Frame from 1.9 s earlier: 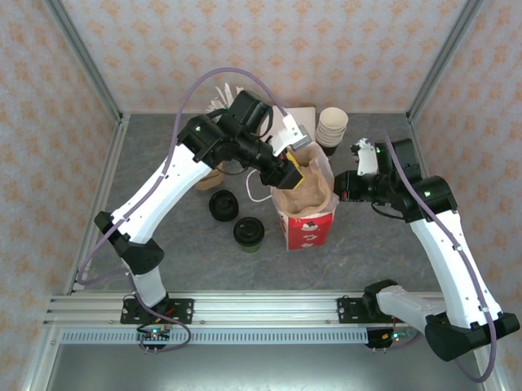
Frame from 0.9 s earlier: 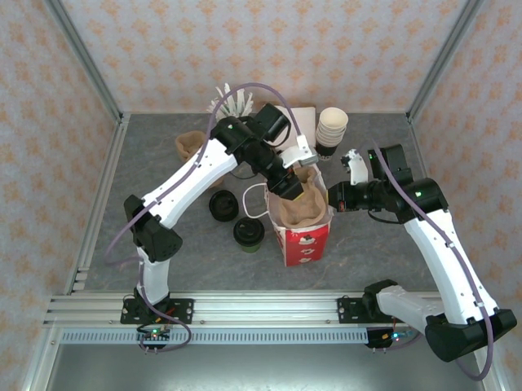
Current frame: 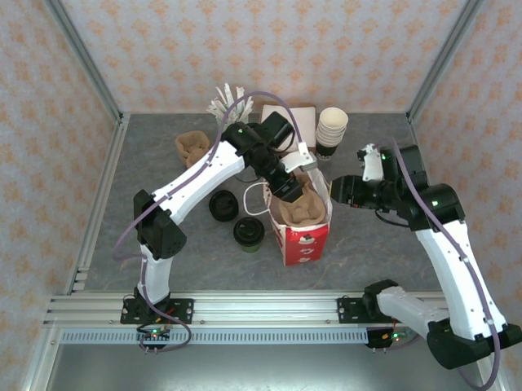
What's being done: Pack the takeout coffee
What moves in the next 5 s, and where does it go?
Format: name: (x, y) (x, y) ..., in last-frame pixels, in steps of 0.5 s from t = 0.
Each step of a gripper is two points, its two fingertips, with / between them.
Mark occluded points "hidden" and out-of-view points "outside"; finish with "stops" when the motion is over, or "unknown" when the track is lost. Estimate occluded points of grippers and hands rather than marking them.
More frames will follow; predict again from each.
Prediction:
robot's left gripper: (295, 190)/(300, 198) (298, 186)/(303, 194) (298, 184)/(304, 190) (299, 184)/(306, 190) (298, 182)/(304, 189) (298, 183)/(305, 190) (299, 185)/(305, 194) (301, 184)/(307, 193) (302, 188)/(308, 198) (301, 192)/(305, 201) (296, 200)/(301, 209)
robot's right gripper: (332, 189)/(343, 191) (335, 202)/(345, 207) (332, 217)/(339, 223) (324, 212)/(327, 216) (327, 215)/(327, 215) (327, 215)/(331, 218) (339, 191)/(350, 195) (332, 182)/(346, 186) (329, 189)/(342, 192) (330, 188)/(336, 190) (337, 188)/(338, 188)

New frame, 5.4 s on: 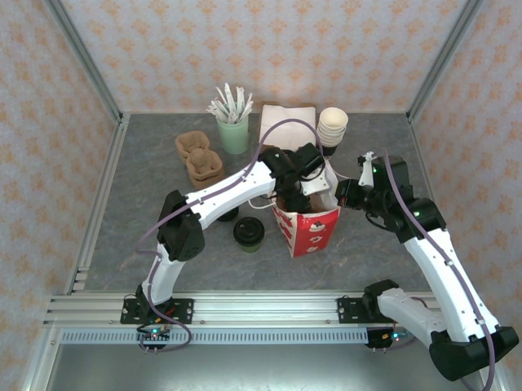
red and white paper bag: (305, 209) (304, 209) (304, 208) (303, 208) (303, 208) (303, 208) (304, 208) (305, 208) (307, 208) (308, 201) (310, 194)
robot's left gripper: (297, 201)/(302, 210) (298, 202)/(303, 211) (299, 203)/(304, 213) (299, 207)/(304, 216) (298, 211)/(303, 222) (298, 206)/(307, 226) (299, 197)/(310, 222) (308, 183)/(320, 210) (316, 159)/(332, 187) (289, 128)/(316, 151) (240, 128)/(273, 144)

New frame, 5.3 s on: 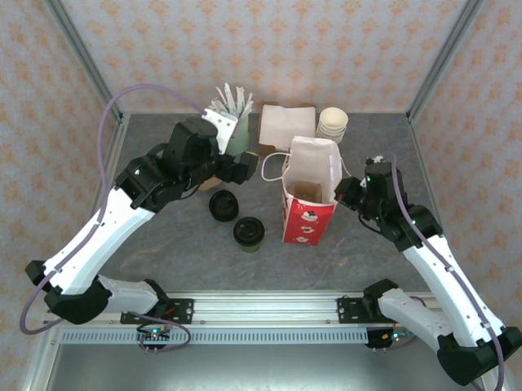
red and white paper bag: (311, 190) (311, 189) (312, 188) (312, 187) (312, 187) (312, 187) (309, 187) (298, 190) (305, 192) (310, 193) (312, 194)
robot's left gripper: (218, 140)/(252, 155) (207, 163)/(241, 174) (226, 203)/(257, 220) (212, 214)/(243, 227) (214, 211)/(245, 225) (219, 218)/(250, 230) (223, 218)/(253, 231) (230, 219)/(260, 231) (233, 223)/(261, 236) (236, 225)/(260, 236) (238, 226)/(259, 235)
robot's right gripper: (340, 186)/(340, 186) (334, 182)/(344, 188) (346, 167)/(365, 175) (341, 145)/(363, 150) (346, 156)/(367, 158) (321, 148)/(339, 149) (325, 150)/(328, 150) (326, 162)/(327, 162) (328, 162)/(332, 165) (331, 160)/(341, 166) (334, 161)/(345, 168)

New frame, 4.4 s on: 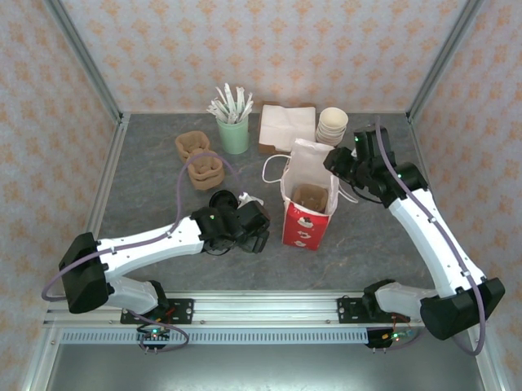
red and white paper bag: (310, 193) (312, 194) (313, 194) (308, 194) (303, 194) (290, 198) (275, 205) (272, 207) (272, 207) (271, 207) (259, 227)
brown pulp cup carrier: (308, 203) (308, 204) (309, 204) (306, 204) (302, 204) (290, 206) (277, 211) (275, 213) (275, 213) (274, 213) (263, 230)
green coffee cup with black lid: (249, 235) (249, 235) (249, 235) (246, 210) (244, 186) (251, 163) hidden hidden hidden (263, 186) (247, 191)
robot's left gripper: (235, 225)/(260, 236) (237, 226)/(259, 236) (239, 226)/(259, 235) (236, 210)/(256, 218) (223, 180)/(246, 188) (229, 153)/(254, 164) (251, 156)/(275, 167) (256, 168)/(279, 177) (251, 175)/(273, 184) (250, 176)/(272, 184) (230, 182)/(252, 189)
robot's right gripper: (330, 160)/(339, 166) (333, 161)/(343, 167) (345, 161)/(356, 168) (343, 158)/(357, 165) (328, 164)/(340, 169) (312, 175)/(314, 175) (295, 177)/(306, 184) (311, 149)/(326, 155) (291, 156)/(305, 153) (274, 163)/(280, 159) (260, 182)/(264, 178)

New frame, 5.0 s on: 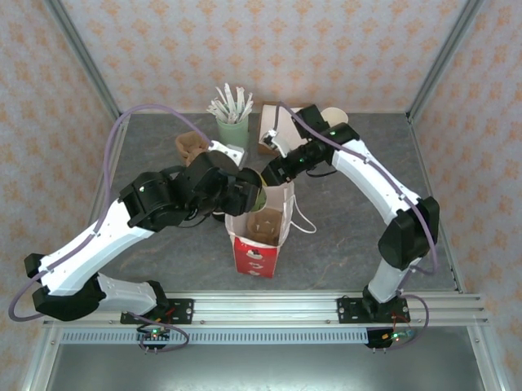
green coffee cup with black lid: (247, 191) (249, 200) (252, 209) (264, 208) (266, 204) (265, 212) (263, 212) (265, 209) (269, 212) (263, 211) (265, 210)
robot's left gripper: (230, 182)/(252, 190) (230, 196)/(251, 204) (238, 199)/(259, 208) (254, 198)/(274, 208) (252, 191)/(274, 199) (249, 204)/(270, 212) (248, 204)/(268, 211) (254, 200)/(273, 208) (260, 204)/(279, 212) (246, 203)/(265, 210) (256, 201)/(275, 209)
robot's right gripper: (260, 182)/(264, 178) (256, 185)/(265, 180) (270, 156)/(282, 155) (271, 152)/(283, 152) (272, 145)/(283, 146) (272, 144)/(283, 144) (268, 145)/(278, 146) (266, 143)/(277, 144) (264, 142)/(274, 144) (259, 146)/(269, 147) (257, 148)/(267, 149)

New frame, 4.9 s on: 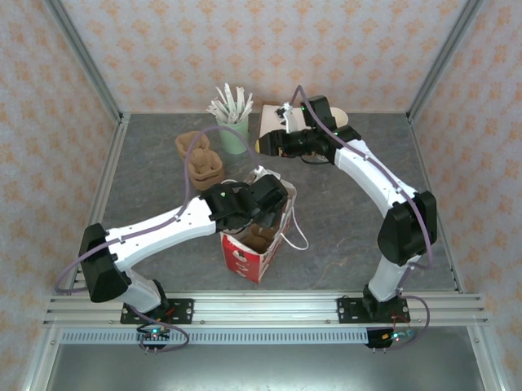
brown pulp cup carrier: (261, 233) (262, 233) (262, 233) (262, 232) (262, 230) (262, 228) (262, 227) (263, 226) (264, 226) (270, 227) (271, 226)
green coffee cup with black lid: (264, 210) (268, 212) (270, 213) (269, 214) (270, 213) (270, 213) (271, 214) (272, 214) stops
robot's right gripper: (257, 148)/(266, 149) (258, 147)/(268, 148) (260, 148)/(269, 149) (260, 148)/(270, 150) (261, 148)/(270, 149) (263, 147)/(272, 149) (263, 147)/(272, 148) (264, 147)/(273, 148) (264, 146)/(273, 147) (268, 142)/(277, 143) (268, 141)/(277, 142)

